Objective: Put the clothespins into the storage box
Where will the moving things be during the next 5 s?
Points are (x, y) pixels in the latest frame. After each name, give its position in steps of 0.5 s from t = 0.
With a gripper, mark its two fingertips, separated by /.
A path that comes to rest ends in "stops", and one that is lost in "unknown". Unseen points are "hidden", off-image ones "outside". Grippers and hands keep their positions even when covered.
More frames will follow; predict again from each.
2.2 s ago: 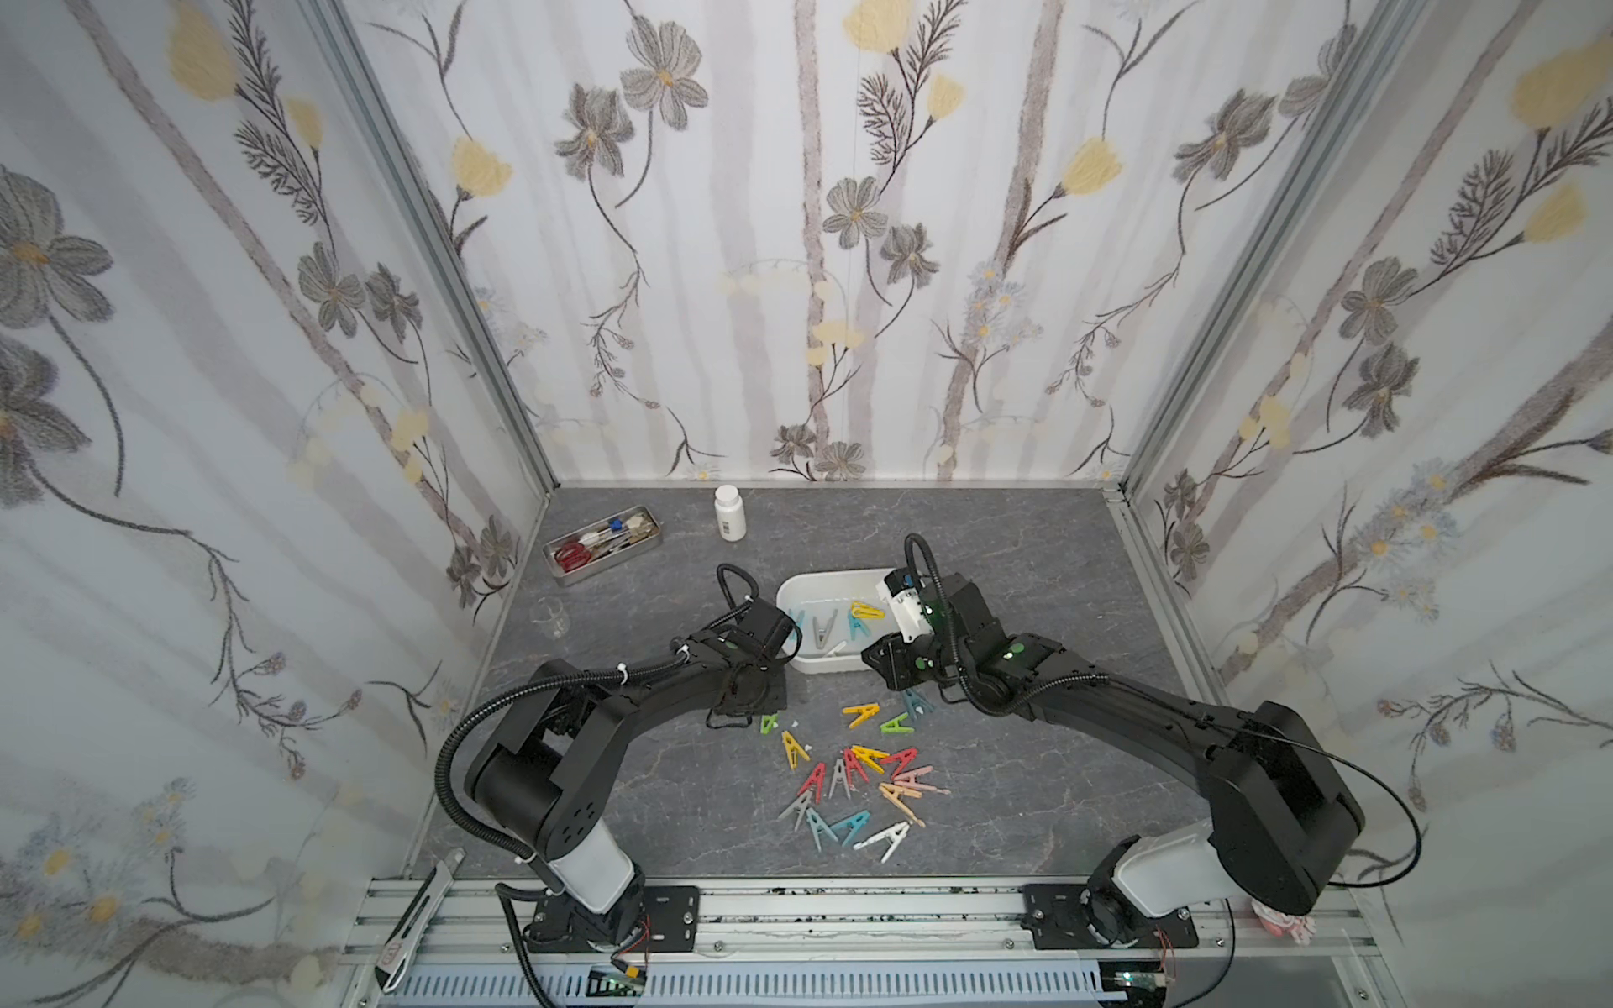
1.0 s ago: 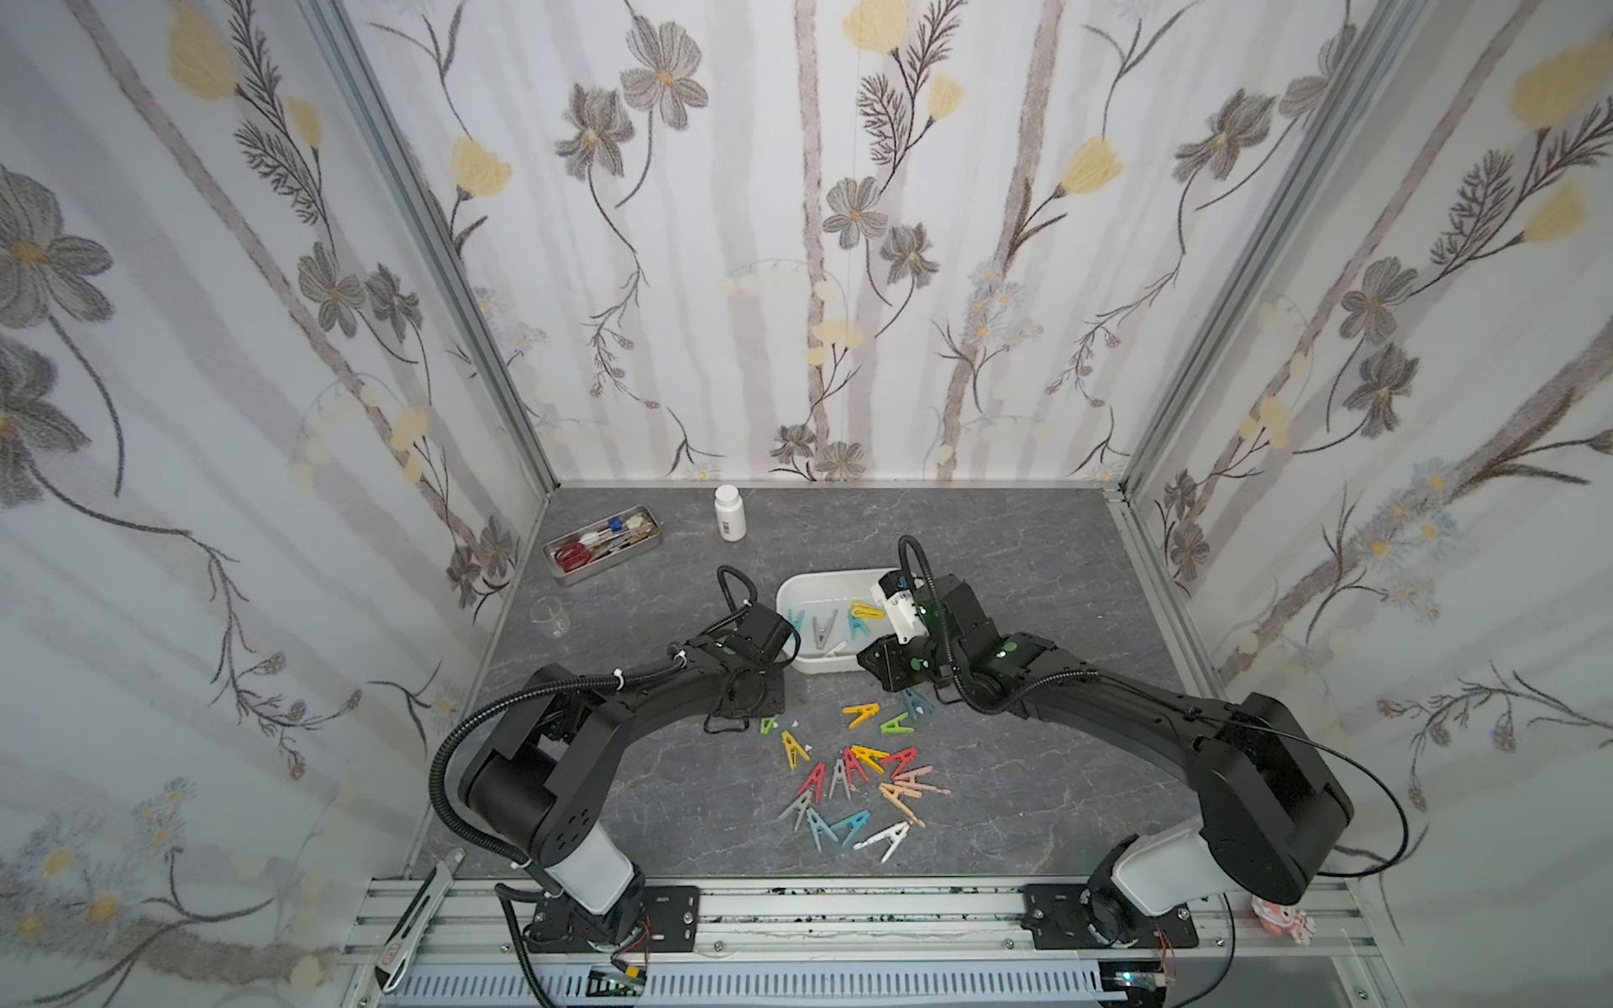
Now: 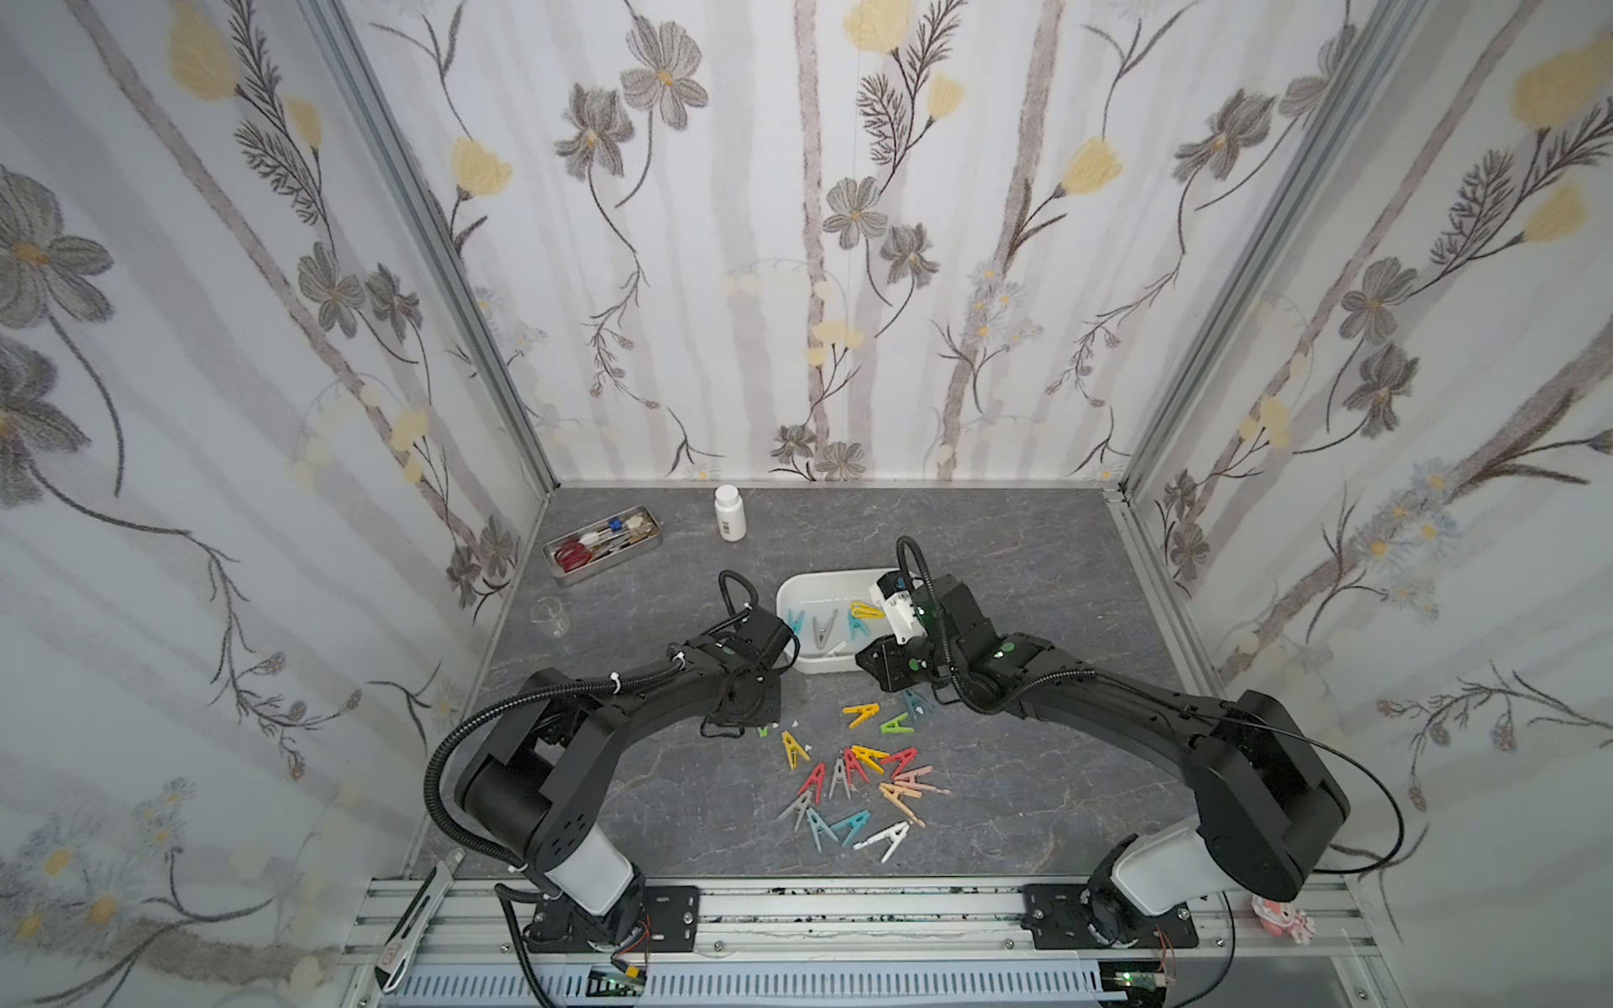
green clothespin: (764, 723) (761, 708) (788, 654) (834, 600) hidden (892, 610) stops
left gripper: (759, 723)/(771, 721) (755, 706)/(768, 703) (780, 655)/(793, 650) (827, 602)/(839, 597) (858, 601)/(869, 597) (885, 605)/(897, 602) (879, 606)/(899, 602) (865, 618)/(884, 610) (846, 634)/(863, 621) stops
right gripper: (854, 655)/(870, 673) (858, 655)/(873, 673) (867, 661)/(882, 679) (905, 690)/(917, 708) (916, 715)/(929, 733) (920, 721)/(932, 738) (918, 736)/(930, 753) (908, 780)/(922, 796) (896, 807)/(914, 821) (894, 801)/(910, 813) (893, 800)/(905, 810)

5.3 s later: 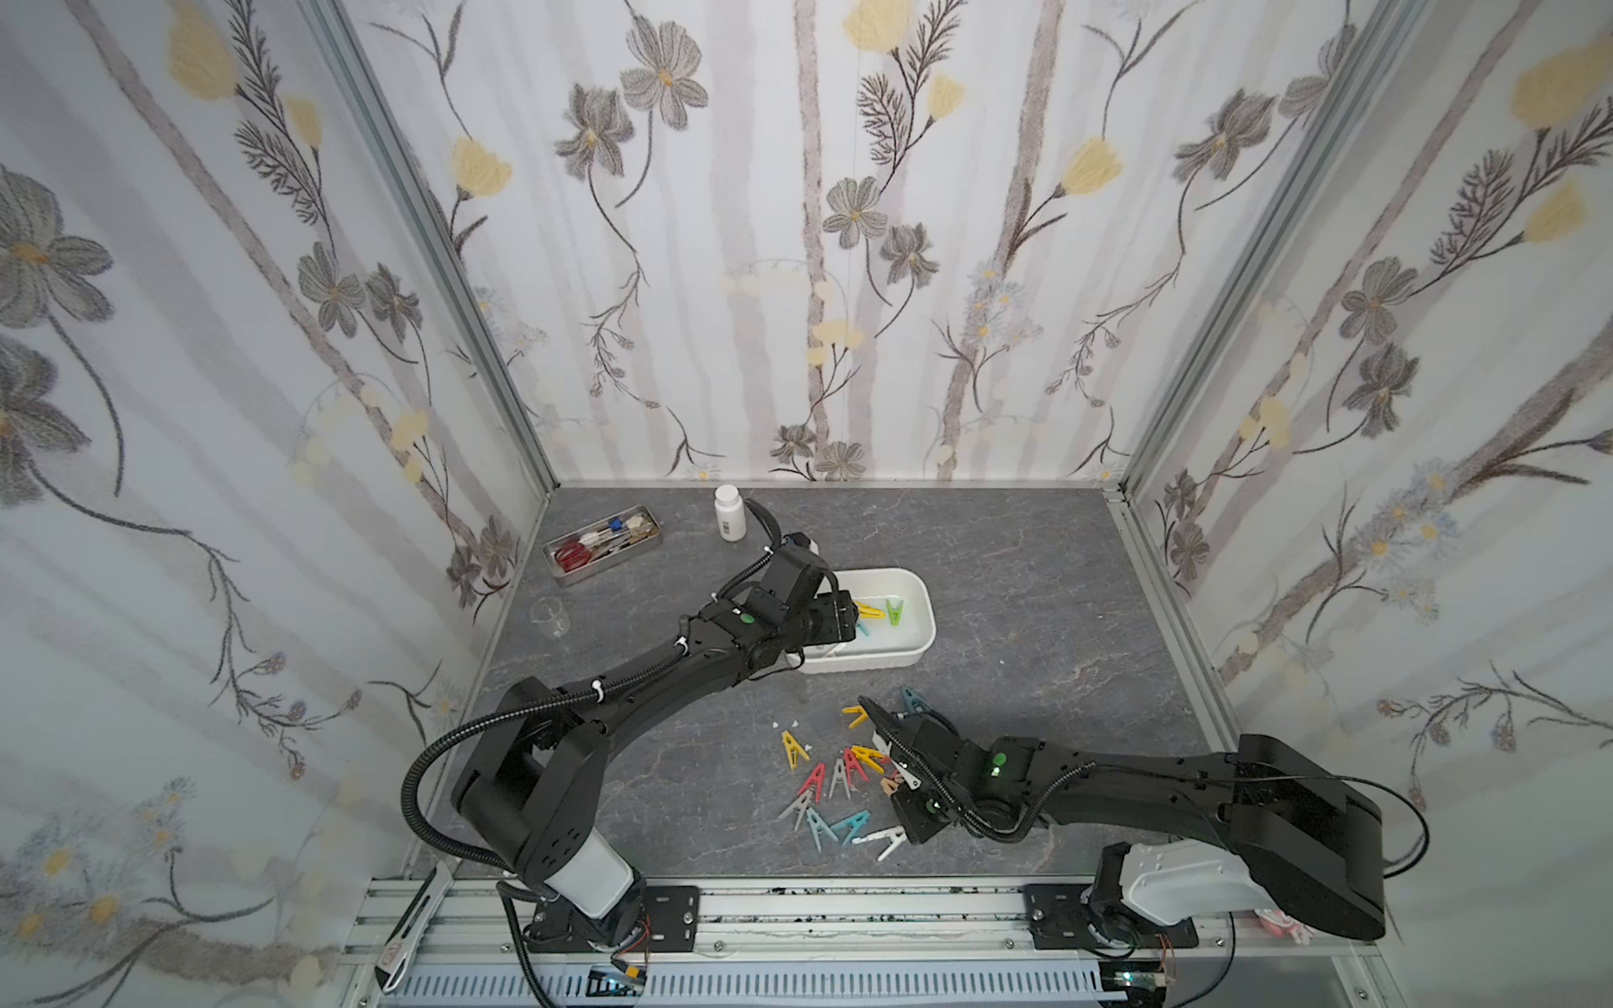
peach clothespin: (897, 799) (897, 791) (867, 653) (883, 625) stops
left gripper: (839, 630)/(857, 617) (819, 640)/(834, 625) (781, 668)/(796, 653) (773, 672)/(788, 657) (771, 675)/(786, 660) (770, 680)/(785, 665) (769, 706)/(786, 694) (779, 759)/(799, 748) stops
right gripper: (892, 799)/(902, 809) (890, 784)/(900, 794) (857, 648)/(867, 658) (875, 622)/(883, 632) (880, 615)/(889, 627) (878, 602)/(891, 620) (876, 603)/(889, 621) (864, 635)/(880, 653) stops

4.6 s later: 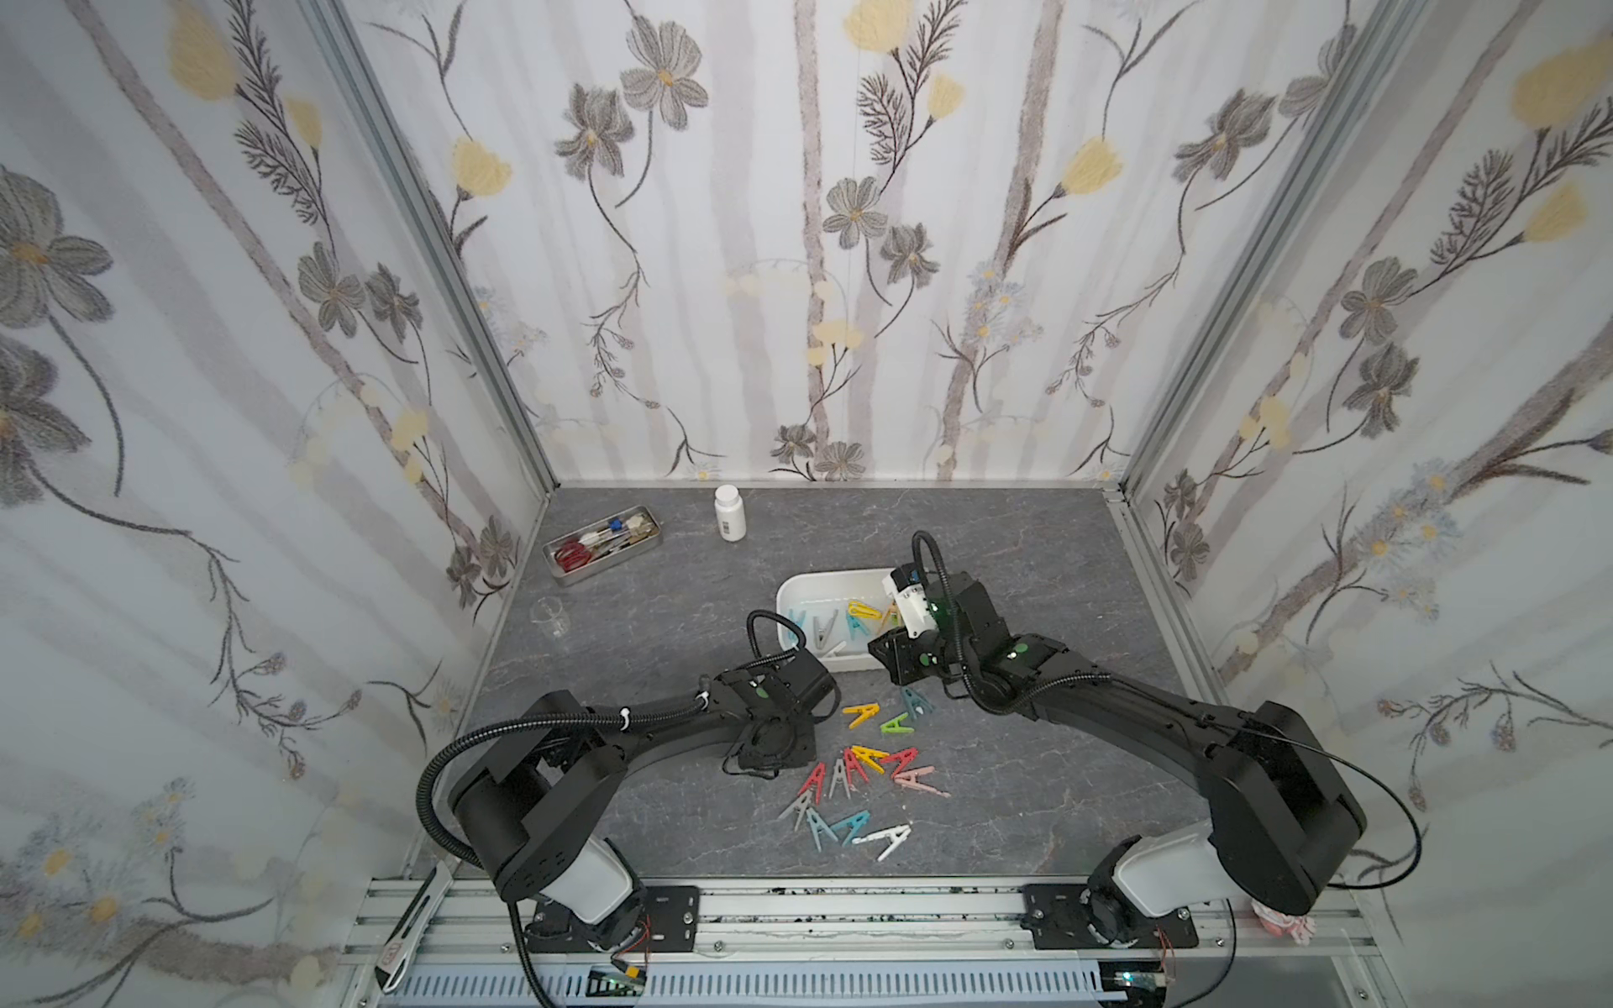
yellow clothespin: hidden hidden hidden (809, 638) (843, 619) (862, 612) stops
left gripper: (786, 756)/(809, 748) (791, 753)/(804, 748) (791, 751)/(804, 746) (799, 645)/(809, 638) (818, 618)/(831, 608) (825, 610)/(842, 596) (824, 620)/(839, 603) (815, 629)/(830, 607) stops
right gripper: (867, 645)/(882, 663) (867, 645)/(882, 663) (867, 643)/(882, 660) (872, 658)/(887, 675) (894, 673)/(908, 691) (901, 692)/(914, 709) (885, 754)/(902, 770) (880, 853)/(900, 865) (877, 853)/(897, 863) (876, 846)/(895, 854) (886, 840)/(899, 845)

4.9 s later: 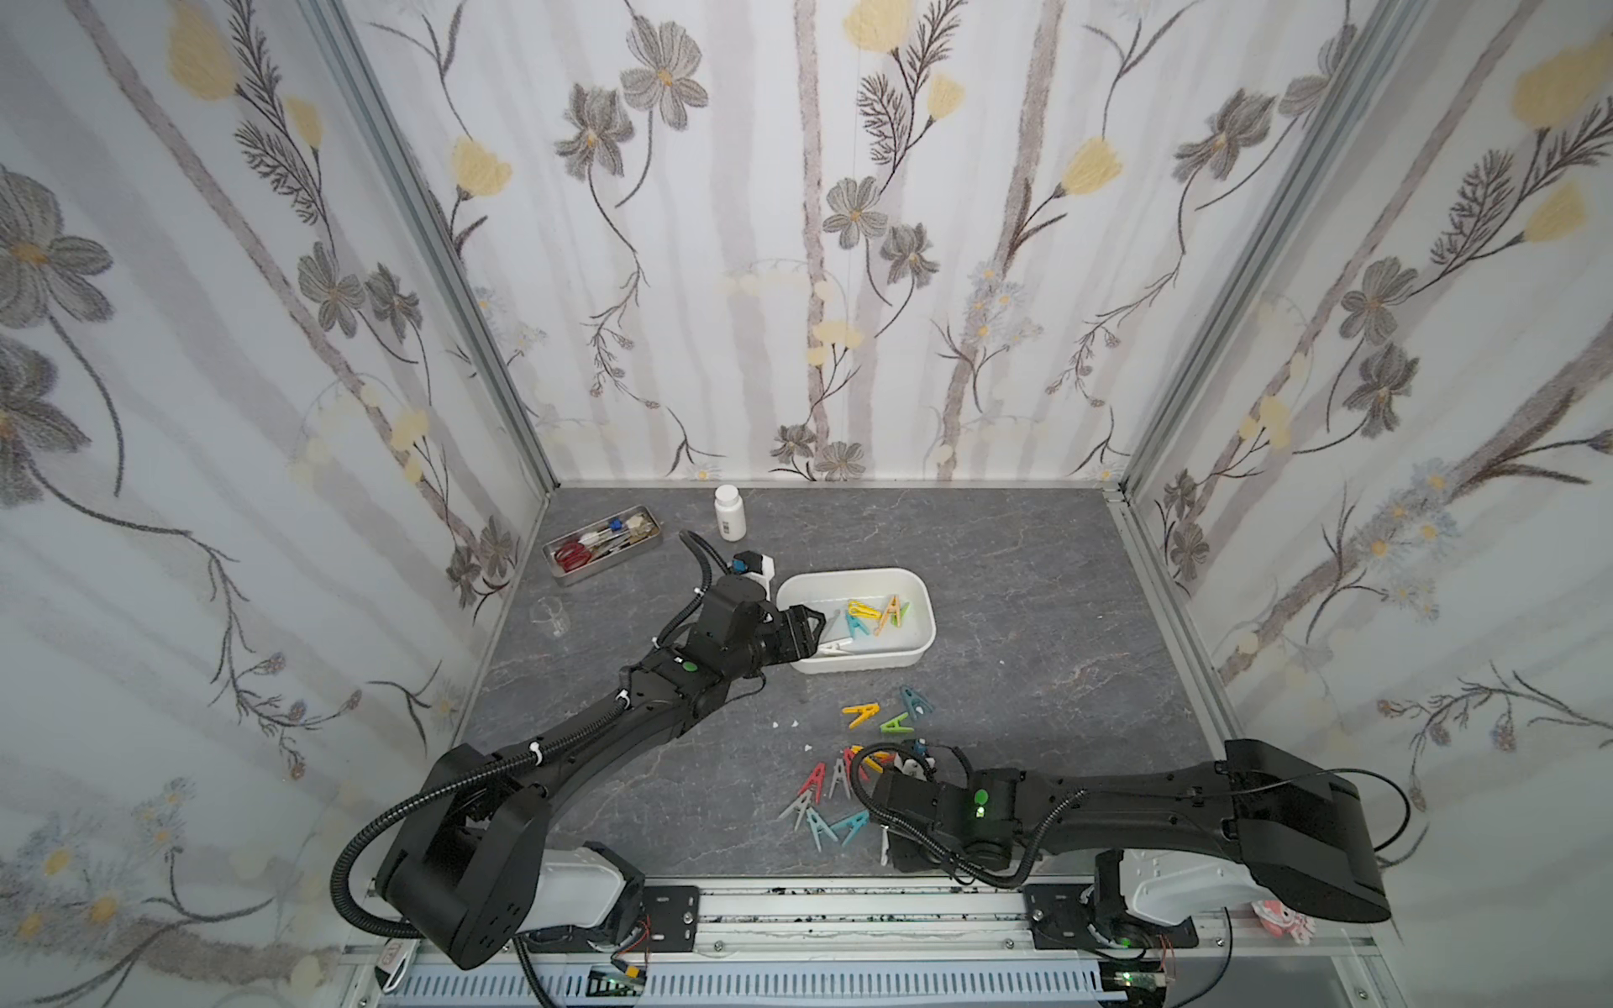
white clothespin: (887, 839) (897, 806) (877, 653) (853, 635) (829, 617) stops
left gripper: (809, 640)/(827, 615) (804, 630)/(819, 607) (789, 640)/(804, 617) (769, 660)/(784, 641) (749, 680)/(764, 665) (748, 702)/(764, 690) (760, 770)/(781, 759) (774, 827)/(797, 817) (782, 827)/(806, 820) (788, 818)/(811, 815) (795, 816)/(809, 814)
right gripper: (885, 844)/(897, 849) (897, 811)/(907, 816) (880, 655)/(890, 663) (856, 630)/(866, 641) (832, 605)/(842, 620) (835, 599)/(848, 620) (839, 615)/(854, 635) (828, 613)/(846, 633) stops

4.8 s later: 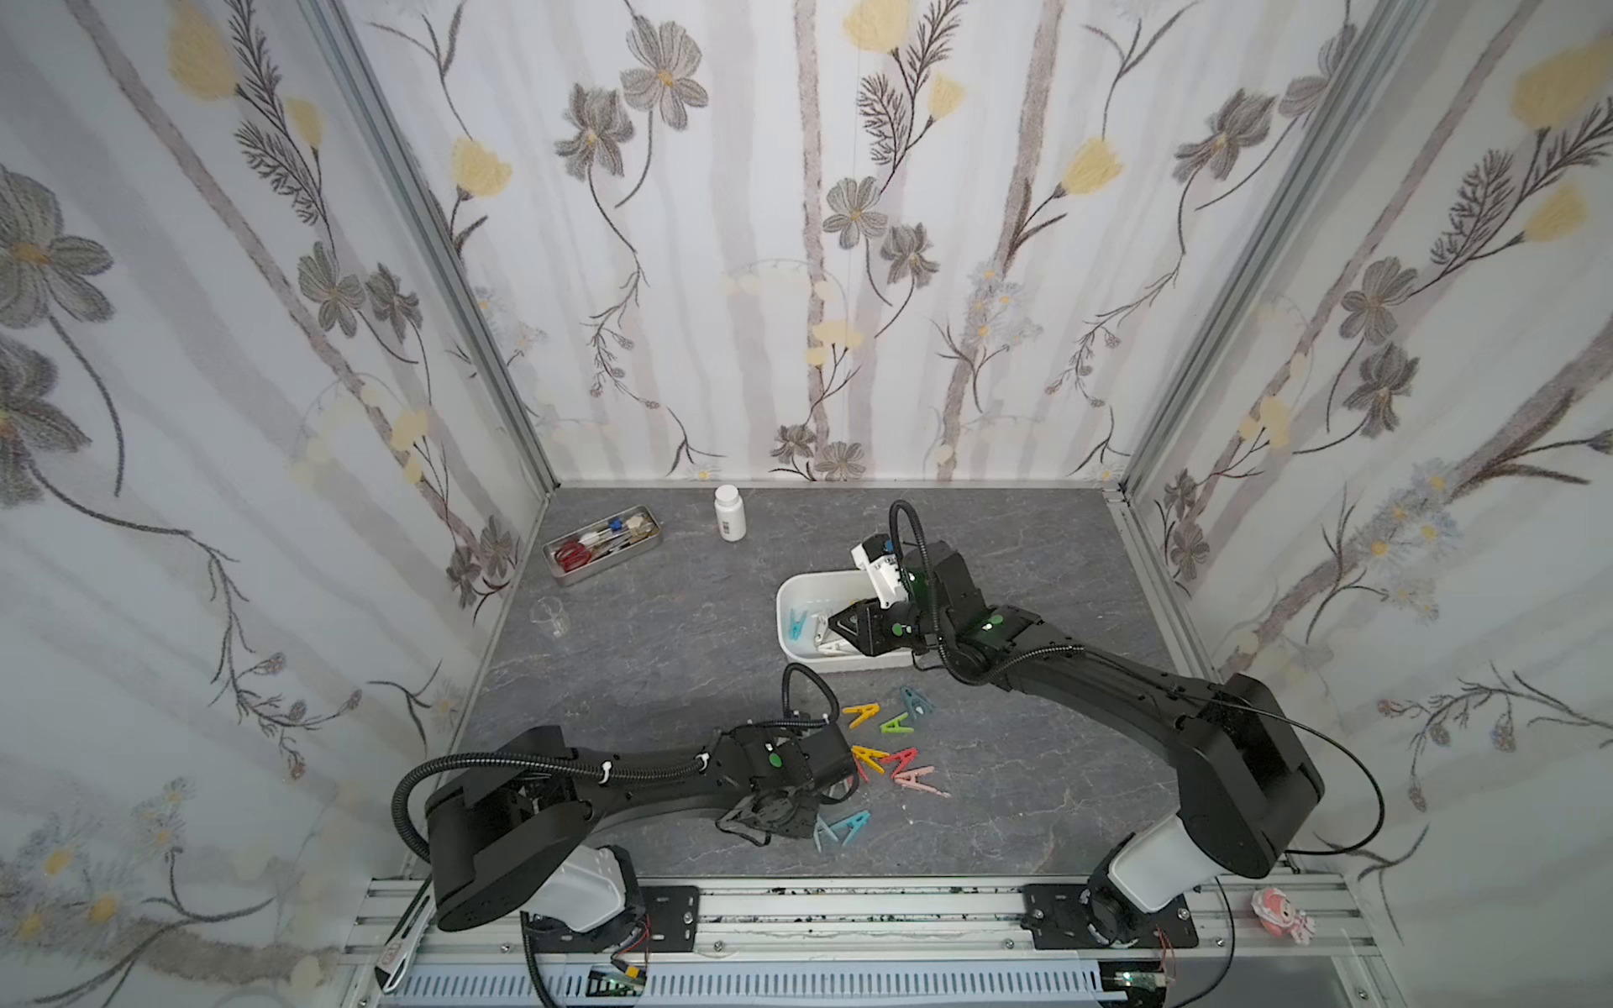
left gripper: (794, 816)/(809, 814) (796, 816)/(809, 814) (799, 811)/(812, 809) (819, 698)/(831, 694) (832, 633)/(844, 628) (833, 626)/(849, 621) (831, 624)/(851, 619) (829, 629)/(849, 622) (828, 642)/(848, 632) (827, 645)/(847, 635) (818, 650)/(838, 639)
right gripper: (827, 620)/(844, 638) (827, 620)/(844, 638) (832, 622)/(849, 640) (873, 662)/(889, 680) (903, 698)/(917, 716) (912, 719)/(926, 737) (912, 725)/(927, 743) (914, 744)/(929, 762) (912, 777)/(927, 793) stops

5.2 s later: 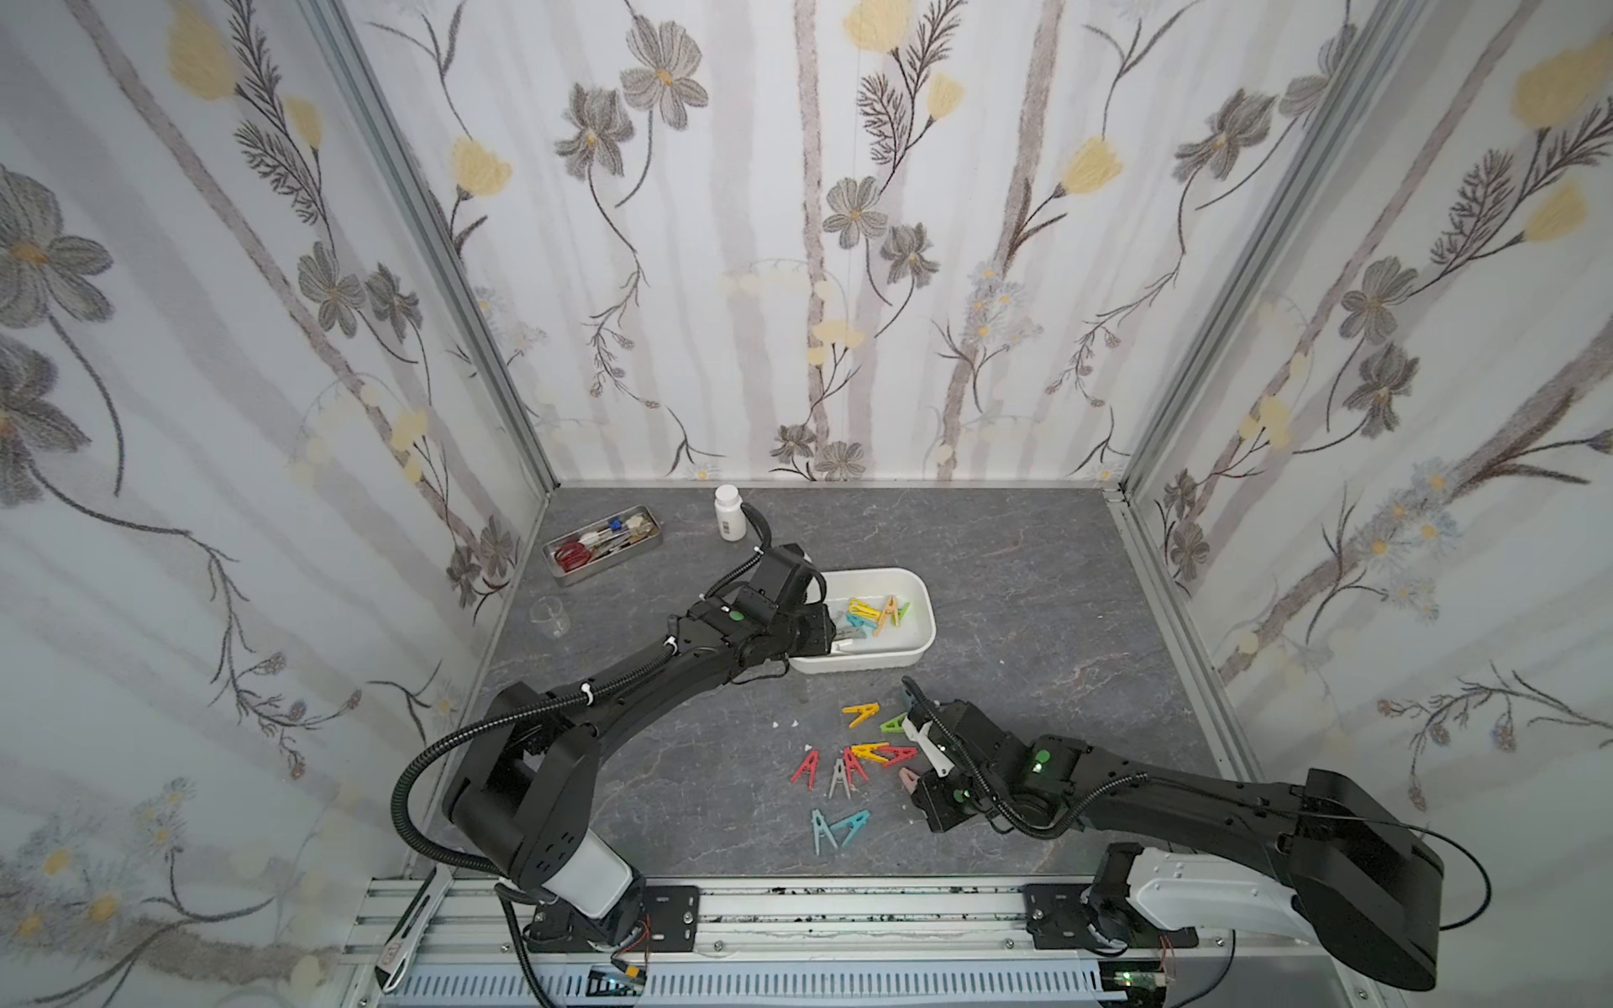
pink clothespin: (915, 786) (886, 707) (860, 606) (848, 619) stops
left gripper: (814, 653)/(834, 640) (796, 660)/(814, 645) (780, 674)/(798, 659) (773, 684)/(791, 668) (771, 692)/(789, 678) (772, 726)/(792, 714) (783, 776)/(805, 765) (795, 795)/(818, 786) (802, 782)/(826, 778) (806, 769)/(825, 766) (811, 753)/(826, 751)
right gripper: (912, 789)/(922, 796) (880, 711)/(890, 719) (853, 609)/(863, 619) (843, 616)/(854, 627) (836, 609)/(851, 627) (827, 618)/(842, 638) (832, 623)/(847, 641) (839, 627)/(854, 644) (846, 632)/(861, 649) stops

